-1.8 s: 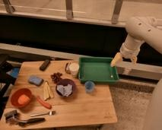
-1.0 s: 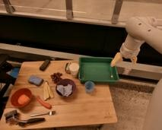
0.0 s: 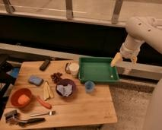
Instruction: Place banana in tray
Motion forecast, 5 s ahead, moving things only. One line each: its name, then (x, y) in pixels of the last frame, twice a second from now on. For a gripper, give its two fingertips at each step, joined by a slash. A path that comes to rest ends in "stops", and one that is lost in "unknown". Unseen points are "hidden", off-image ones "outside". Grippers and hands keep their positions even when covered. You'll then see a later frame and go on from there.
robot's right gripper: (115, 66)/(134, 66) (113, 66)/(131, 65) (97, 62)/(114, 60) (84, 58)/(100, 57) (83, 59)/(100, 58) (67, 70)/(84, 67) (56, 75)/(73, 71) (54, 75)/(71, 71) (39, 77)/(57, 71) (32, 81)/(49, 74) (33, 83)/(50, 77)

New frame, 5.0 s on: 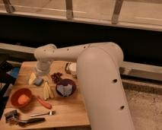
yellow banana bunch: (48, 91) (48, 91) (48, 91) (48, 91) (46, 92) (45, 93) (48, 89) (54, 82) (66, 76) (77, 70) (81, 68)
robot's right gripper: (33, 83)/(50, 77) (36, 85)/(52, 79) (41, 87)/(57, 82) (41, 88)/(56, 84) (40, 90)/(53, 87) (44, 91)/(48, 90) (46, 85)/(47, 85) (56, 77)/(57, 77) (70, 72)/(71, 72) (84, 65)/(85, 65) (84, 65)/(85, 65)

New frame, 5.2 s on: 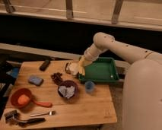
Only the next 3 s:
yellow banana bunch: (81, 68) (87, 62) (97, 59) stops
robot's right gripper: (84, 65)/(85, 65) (91, 60)/(92, 60) (101, 57)/(102, 57) (102, 57)/(103, 57) (102, 57)/(103, 57) (99, 55)/(106, 59) (96, 54)/(108, 62)

